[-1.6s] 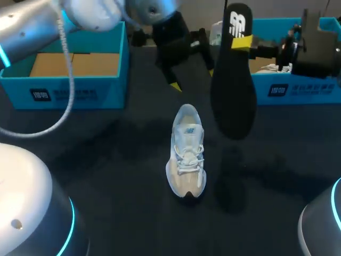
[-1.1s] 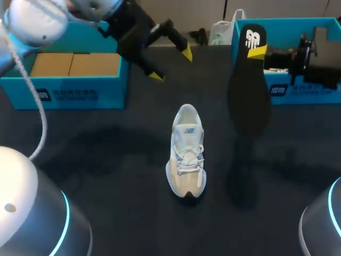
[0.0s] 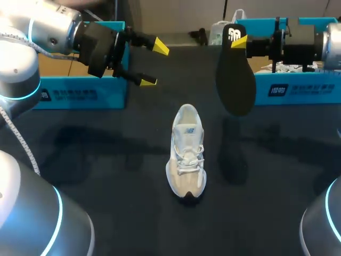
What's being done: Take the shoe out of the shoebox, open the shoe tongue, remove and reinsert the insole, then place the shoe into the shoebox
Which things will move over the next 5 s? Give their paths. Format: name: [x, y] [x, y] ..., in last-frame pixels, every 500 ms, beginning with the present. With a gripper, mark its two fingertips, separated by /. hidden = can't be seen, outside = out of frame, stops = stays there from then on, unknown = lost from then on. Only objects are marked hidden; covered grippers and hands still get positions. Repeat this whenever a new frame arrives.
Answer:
black and blue insole: [235, 75] [223, 71] [209, 68] [194, 70] [191, 68] [182, 69] [171, 71] [160, 73] [161, 76] [158, 70] [161, 60]
robot's left gripper: [167, 54]/[157, 81] [164, 53]/[160, 79] [172, 53]/[172, 79] [187, 51]/[188, 74] [193, 64]/[193, 69] [188, 66]/[188, 68] [169, 66]/[169, 68] [164, 69]/[164, 70] [165, 70]/[165, 72] [161, 68]/[161, 70] [164, 60]/[164, 62]
robot's right gripper: [232, 47]/[232, 48] [229, 46]/[229, 46] [209, 43]/[209, 44] [193, 44]/[193, 45] [189, 46]/[189, 47] [191, 44]/[192, 57] [207, 46]/[209, 69] [220, 49]/[221, 72] stops

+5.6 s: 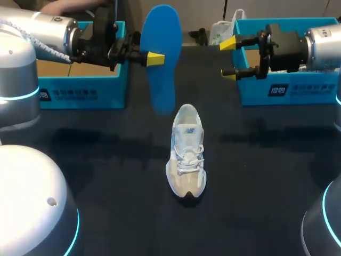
black and blue insole: [161, 55] [164, 67] [170, 73] [176, 80] [177, 84] [177, 86] stops
robot's left gripper: [164, 57]/[164, 59] [167, 66]/[167, 66] [171, 61]/[171, 60] [180, 71]/[180, 70] [178, 72]/[178, 71] stops
robot's right gripper: [220, 49]/[222, 73] [220, 49]/[222, 73] [220, 49]/[222, 73] [220, 49]/[222, 73] [220, 49]/[222, 73] [215, 55]/[221, 75] [203, 51]/[218, 70] [185, 41]/[209, 59] [179, 44]/[210, 57] [176, 51]/[210, 55] [165, 58]/[199, 55]

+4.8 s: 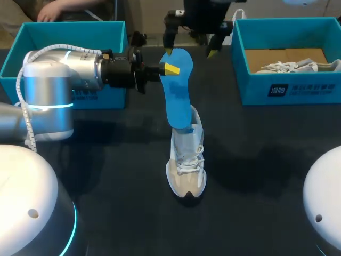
robot's right gripper: [170, 54]/[205, 55] [164, 60]/[198, 56] [159, 60]/[193, 56] [159, 60]/[194, 56] [159, 57]/[193, 54] [170, 51]/[205, 54] [183, 49]/[214, 57] [191, 47]/[214, 60] [198, 44]/[211, 60] [204, 56]/[210, 73] [213, 64]/[215, 82]

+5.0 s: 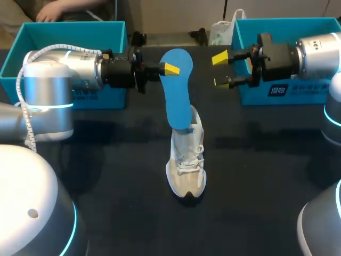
black and blue insole: [177, 87] [177, 87] [177, 78] [177, 69] [173, 59] [169, 49] [166, 41] [162, 54] [163, 64] [170, 68] [181, 67]
robot's left gripper: [179, 73]/[179, 72] [179, 73]/[179, 72] [179, 73]/[179, 71] [178, 56]/[178, 55] [170, 47]/[170, 47] [169, 46]/[169, 47] [169, 46]/[169, 48] [165, 54]/[165, 56] [165, 66]/[166, 67] [171, 69]/[171, 70] [183, 68]/[183, 69]
robot's right gripper: [213, 64]/[215, 82] [219, 65]/[220, 84] [219, 66]/[219, 85] [219, 66]/[219, 85] [219, 66]/[219, 85] [219, 66]/[219, 85] [219, 66]/[219, 85] [219, 66]/[219, 85] [219, 66]/[219, 85] [215, 67]/[215, 87] [201, 68]/[202, 86]

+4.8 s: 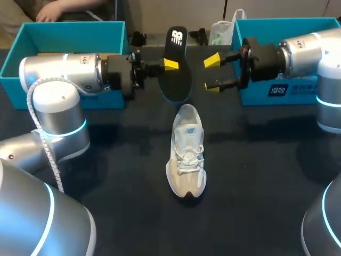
black and blue insole: [175, 67] [191, 67] [197, 65] [202, 65] [203, 65] [209, 62] [208, 53] [208, 47] [209, 46] [207, 51] [204, 58]
robot's left gripper: [178, 67]/[178, 68] [193, 66]/[193, 68] [203, 64]/[203, 65] [204, 64]/[204, 65] [203, 63]/[202, 67] [189, 51]/[189, 72] [169, 53]/[166, 83] [167, 56]/[162, 86] [168, 55]/[161, 85] [164, 66]/[157, 95] [161, 88]/[154, 115]
robot's right gripper: [205, 67]/[206, 86] [200, 69]/[201, 83] [198, 72]/[199, 80] [198, 74]/[198, 79] [198, 76]/[198, 77] [204, 76]/[204, 77] [205, 70]/[205, 70] [203, 63]/[203, 63] [203, 64]/[203, 64] [201, 68]/[201, 68] [197, 82]/[197, 82]

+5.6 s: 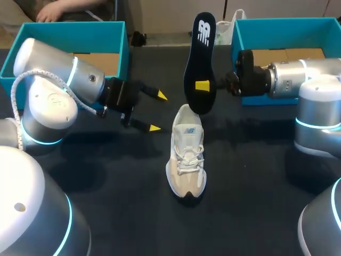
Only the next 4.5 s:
black and blue insole: [201, 66] [194, 77] [191, 82] [190, 85] [190, 85] [191, 85] [192, 85] [192, 91] [189, 100] [188, 106]
robot's left gripper: [165, 102]/[159, 128] [169, 110]/[162, 135] stops
robot's right gripper: [195, 86]/[195, 86] [188, 95]/[188, 94] [184, 99]/[184, 99] [184, 104]/[184, 103] [184, 104]/[184, 103] [184, 103]/[184, 103] [187, 104]/[187, 104] [185, 106]/[185, 106] [182, 115]/[182, 114] [183, 127]/[183, 127]

